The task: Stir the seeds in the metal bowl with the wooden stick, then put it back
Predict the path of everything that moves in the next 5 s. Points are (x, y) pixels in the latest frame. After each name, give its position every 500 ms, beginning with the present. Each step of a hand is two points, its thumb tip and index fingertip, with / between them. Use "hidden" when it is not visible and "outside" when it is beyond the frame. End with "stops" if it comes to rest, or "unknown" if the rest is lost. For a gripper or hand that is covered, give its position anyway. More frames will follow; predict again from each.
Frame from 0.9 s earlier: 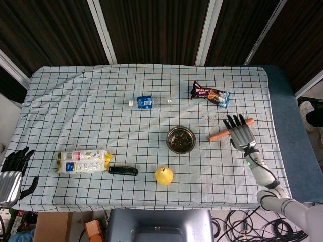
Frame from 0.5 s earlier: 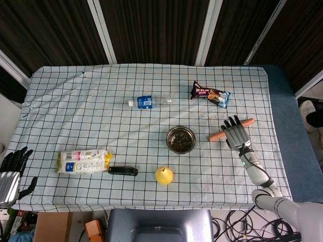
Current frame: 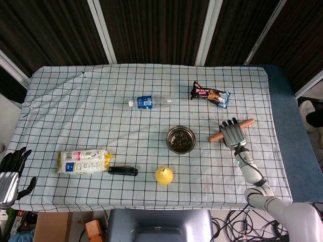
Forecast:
wooden stick: (232, 130) (231, 130) (224, 128) (230, 126) (233, 127) (237, 128) (236, 128) (237, 130) (240, 130) (219, 123) (188, 129)
right robot hand: (223, 138)/(220, 127) (221, 133)/(220, 124) (219, 128)/(220, 119) (231, 124)/(231, 117) (234, 126)/(232, 121) (237, 124)/(233, 121) (239, 121)/(231, 117) (238, 122)/(230, 125) (235, 120)/(233, 133) (216, 117)/(213, 128) (182, 120)/(183, 134)

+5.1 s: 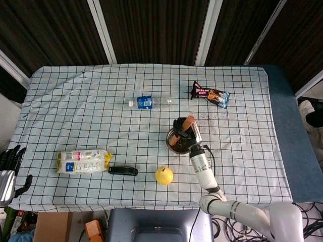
wooden stick: (182, 131) (178, 133) (180, 132) (183, 131) (184, 132) (185, 130) (200, 122) (234, 129) (244, 136) (240, 140) (233, 128)
right robot hand: (175, 120)/(176, 136) (169, 125)/(172, 138) (172, 124)/(174, 137) (175, 123)/(176, 135) (176, 123)/(178, 136) (178, 122)/(179, 134) (192, 123)/(193, 128) (219, 132)/(219, 128) (226, 140)/(227, 133) (225, 145)/(224, 129) (224, 147)/(222, 123)

